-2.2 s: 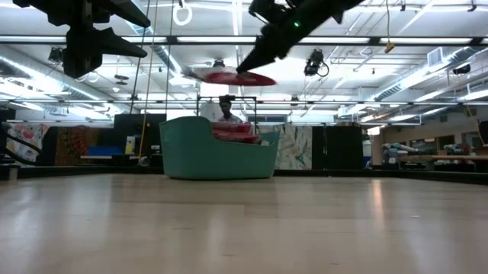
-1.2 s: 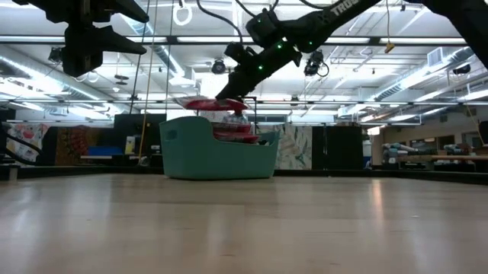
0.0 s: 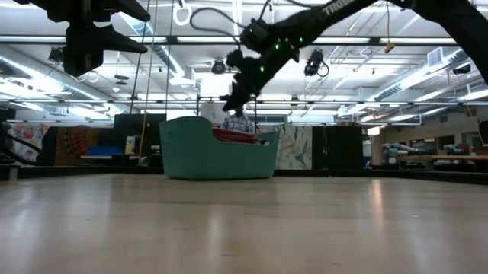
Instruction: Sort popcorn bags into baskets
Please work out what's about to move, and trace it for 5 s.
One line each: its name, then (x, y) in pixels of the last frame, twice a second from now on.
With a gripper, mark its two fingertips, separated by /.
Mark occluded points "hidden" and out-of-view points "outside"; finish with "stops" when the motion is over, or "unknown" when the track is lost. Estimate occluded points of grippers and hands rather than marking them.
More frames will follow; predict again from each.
robot's left gripper: (146, 50)/(150, 21) (150, 50)/(157, 22) (154, 48)/(162, 22) (144, 50)/(151, 30) (130, 57)/(137, 43) (123, 61)/(130, 48) (113, 64)/(117, 56) (109, 75)/(110, 72) (103, 74)/(103, 74) (100, 75)/(100, 74) (92, 80)/(92, 80)
robot's right gripper: (223, 111)/(225, 111) (220, 74)/(222, 81) (237, 44)/(238, 52) (257, 26)/(257, 36) (277, 22)/(277, 35) (299, 26)/(298, 39) (321, 54)/(320, 65) (339, 54)/(338, 60) (333, 59)/(333, 59) (326, 61)/(326, 62) (337, 42)/(337, 43)

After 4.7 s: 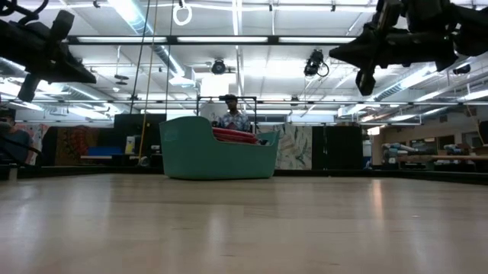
robot's left gripper: (98, 79)/(98, 78) (94, 76)/(95, 75) (121, 54)/(121, 53) (131, 68)/(131, 68) (134, 75)/(134, 74) stops
robot's right gripper: (328, 55)/(328, 55) (339, 52)/(339, 53) (339, 52)/(339, 52) (335, 22)/(335, 23) (342, 63)/(342, 64) (350, 87)/(350, 88) (351, 95)/(351, 96) (354, 108)/(354, 108) stops

